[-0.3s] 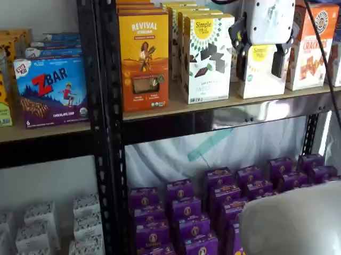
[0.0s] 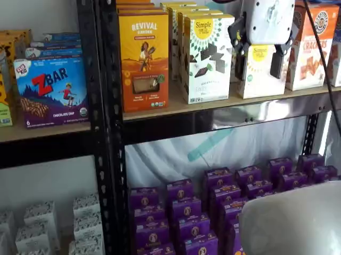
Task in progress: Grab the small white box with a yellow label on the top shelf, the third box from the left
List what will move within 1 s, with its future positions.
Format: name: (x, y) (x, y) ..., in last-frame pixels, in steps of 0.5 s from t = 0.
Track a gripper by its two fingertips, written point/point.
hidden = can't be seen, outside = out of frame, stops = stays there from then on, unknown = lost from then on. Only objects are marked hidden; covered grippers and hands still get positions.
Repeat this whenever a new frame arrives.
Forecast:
white and black robot gripper: (240, 79)/(275, 77) (244, 74)/(277, 70) (249, 65)/(279, 59)

